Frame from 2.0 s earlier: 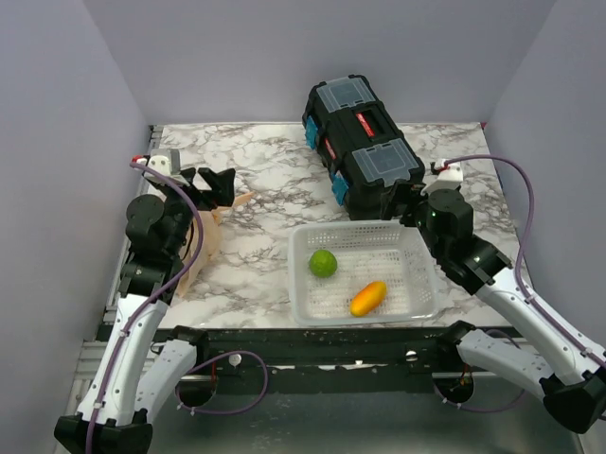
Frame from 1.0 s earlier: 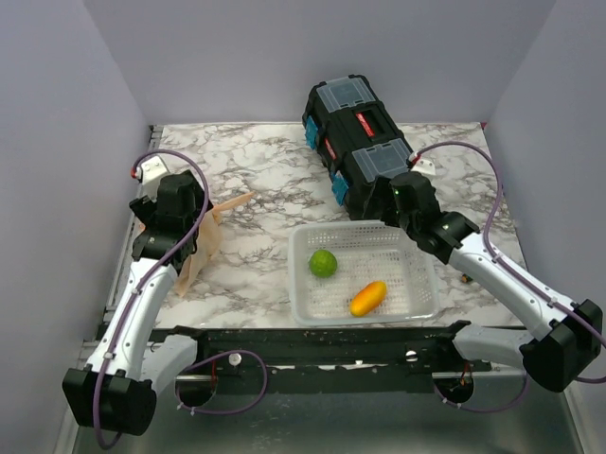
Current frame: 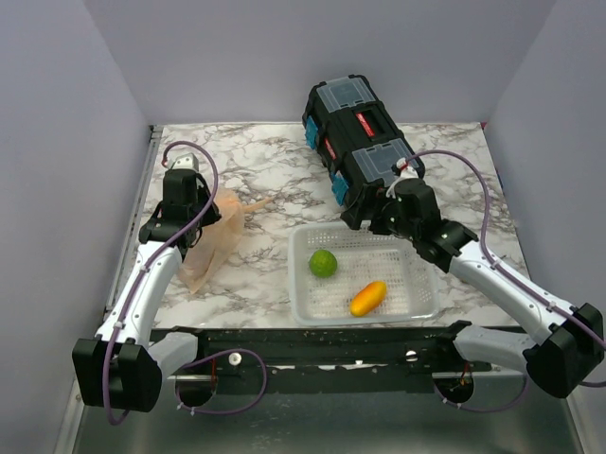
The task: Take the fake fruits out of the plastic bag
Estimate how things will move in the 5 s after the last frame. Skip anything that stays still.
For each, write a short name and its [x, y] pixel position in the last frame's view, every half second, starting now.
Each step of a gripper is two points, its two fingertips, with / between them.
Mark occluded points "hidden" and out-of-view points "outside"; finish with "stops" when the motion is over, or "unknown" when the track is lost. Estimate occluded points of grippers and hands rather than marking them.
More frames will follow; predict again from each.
translucent peach plastic bag: [210, 237] [210, 237] [210, 237] [210, 237] [213, 240] [219, 246] [225, 234] [241, 224] [243, 222] stops
robot's left gripper: [211, 209]/[217, 208] [242, 212]/[242, 212] [220, 198]/[231, 198] [205, 197]/[219, 196] [208, 198]/[224, 197] [222, 197]/[239, 196] [234, 174]/[253, 174] [246, 176]/[263, 178] [248, 179]/[262, 180] [256, 182]/[256, 182] [239, 174]/[239, 174]
robot's right gripper: [342, 215]/[370, 218] [325, 221]/[350, 223] [265, 224]/[288, 224] [217, 216]/[238, 217] [221, 221]/[226, 221] [247, 238]/[247, 238] [257, 215]/[257, 215] [260, 199]/[260, 199] [260, 202]/[260, 202] [266, 207]/[266, 207] [287, 205]/[287, 205]

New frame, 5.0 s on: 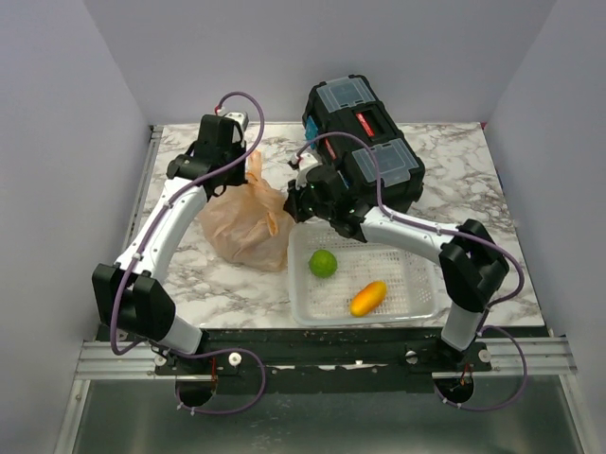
robot's left gripper: [240, 175]/[240, 175] [241, 174]/[241, 174] [243, 175]/[243, 175] [243, 174]/[243, 174] [239, 174]/[239, 174] [232, 172]/[232, 172] [224, 170]/[224, 170] [227, 170]/[227, 170] [228, 170]/[228, 170] [228, 170]/[228, 170] [218, 170]/[218, 170]
robot's right gripper: [285, 205]/[285, 205] [277, 204]/[288, 198] [252, 193]/[268, 183] [257, 197]/[265, 193] [275, 194]/[275, 194] [288, 202]/[288, 202] [287, 198]/[288, 197] [268, 183]/[289, 176] [251, 195]/[274, 182] [274, 186]/[283, 182] [306, 175]/[309, 175]

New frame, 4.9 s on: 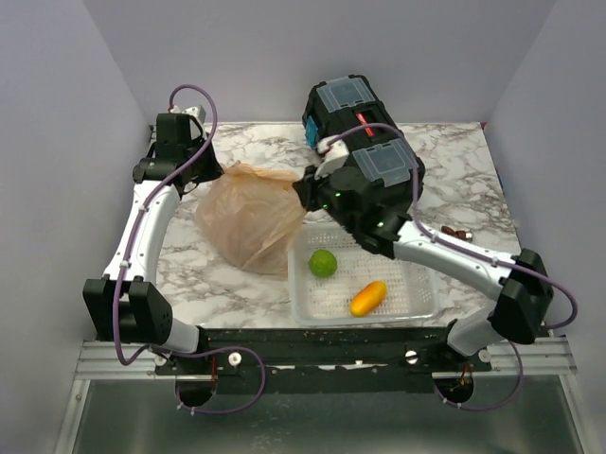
translucent peach plastic bag: [250, 217] [250, 215] [249, 215] [252, 216] [252, 217] [257, 217] [257, 217] [255, 217] [255, 217] [264, 200] [277, 176]
robot's left gripper: [221, 170]/[221, 170] [215, 171]/[217, 170] [206, 186]/[236, 182] [220, 196]/[257, 207] [230, 160]/[265, 175] [249, 148]/[249, 148] [225, 163]/[225, 163] [228, 167]/[228, 167] [229, 168]/[229, 168] [199, 166]/[199, 166] [193, 164]/[193, 164]
robot's right gripper: [295, 182]/[299, 181] [293, 176]/[294, 176] [288, 180]/[289, 180] [287, 184]/[288, 183] [287, 185]/[288, 184] [286, 187]/[287, 187] [294, 175]/[295, 175] [279, 158]/[311, 158] [277, 157]/[307, 158] [286, 116]/[286, 116] [282, 93]/[282, 93]

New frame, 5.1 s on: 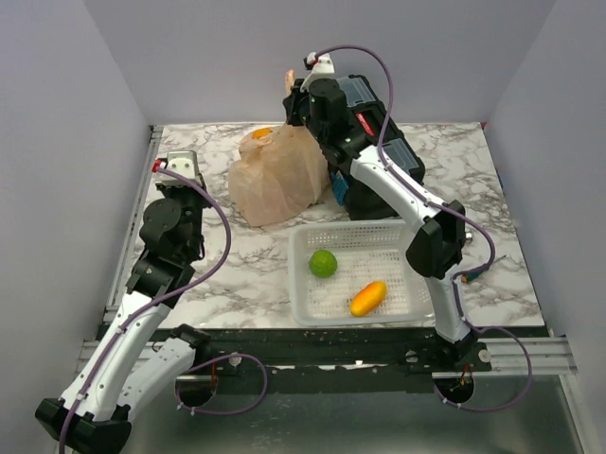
translucent peach plastic bag: [280, 171] [287, 178] [290, 183] [287, 181] [282, 177] [264, 173] [247, 172] [253, 178] [259, 185] stops
robot's left gripper: [196, 165]/[196, 165] [231, 168]/[256, 170] [257, 216]/[274, 190] [281, 201]/[290, 183] [249, 211]/[249, 211] [211, 192]/[211, 192] [233, 208]/[233, 208] [254, 234]/[254, 234] [258, 235]/[258, 235] [260, 240]/[260, 240] [261, 240]/[261, 240]
robot's right gripper: [284, 101]/[284, 101] [300, 117]/[301, 117] [302, 129]/[302, 129] [303, 131]/[304, 131] [290, 115]/[290, 115] [256, 86]/[256, 86] [262, 88]/[273, 87] [295, 119]/[328, 123] [327, 153]/[355, 159] [271, 190]/[291, 196] [249, 191]/[265, 196]

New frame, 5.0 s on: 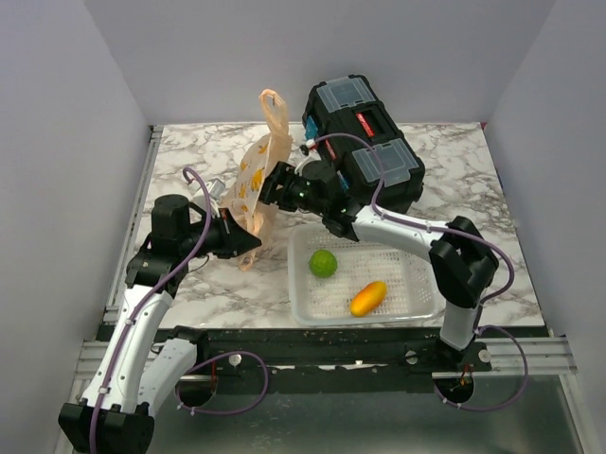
translucent peach plastic bag: [258, 186] [255, 192] [253, 197] [251, 200] [246, 199] [247, 199] [247, 201] [247, 203] [248, 207] [251, 212] [257, 212]
robot's left gripper: [261, 240]/[261, 240] [253, 243]/[262, 244] [226, 215]/[252, 221] [231, 191]/[263, 198] [247, 178]/[252, 179] [232, 183]/[232, 183] [242, 186]/[242, 186] [230, 183]/[230, 183] [200, 179]/[200, 179] [191, 181]/[191, 181] [208, 181]/[208, 181]
robot's right gripper: [249, 191]/[265, 196] [259, 199]/[259, 199] [260, 200]/[260, 200] [261, 206]/[262, 206] [262, 205]/[263, 205] [289, 206]/[290, 206] [254, 198]/[273, 202] [251, 224]/[258, 225] [279, 239]/[279, 239] [306, 236]/[306, 236] [292, 222]/[305, 221]

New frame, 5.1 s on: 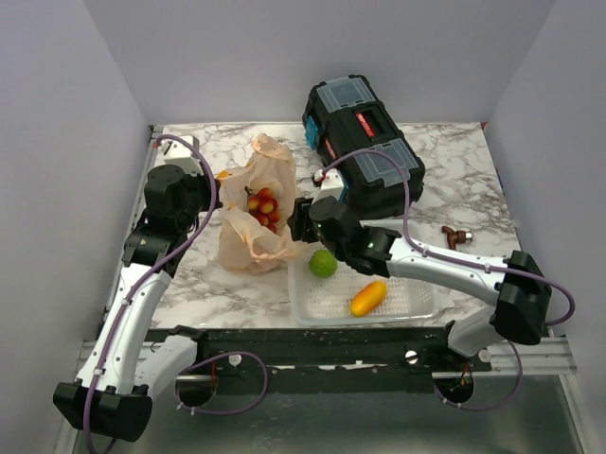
red-yellow fake fruit cluster: [263, 209] [264, 210] [264, 211] [263, 211] [262, 209] [261, 206] [255, 199] [257, 183] [272, 170] [305, 175] [355, 189]
robot's left gripper: [218, 181]/[218, 181] [227, 182]/[227, 182] [228, 182]/[228, 182] [234, 184]/[234, 184] stops
robot's right gripper: [288, 219]/[306, 216] [271, 201]/[294, 193] [250, 211]/[270, 204] [245, 229]/[273, 217] [245, 242]/[270, 230] [253, 236]/[264, 231] [247, 209]/[259, 205] [247, 189]/[259, 185] [261, 174]/[273, 171] [291, 178]/[303, 176] [352, 207]/[364, 206]

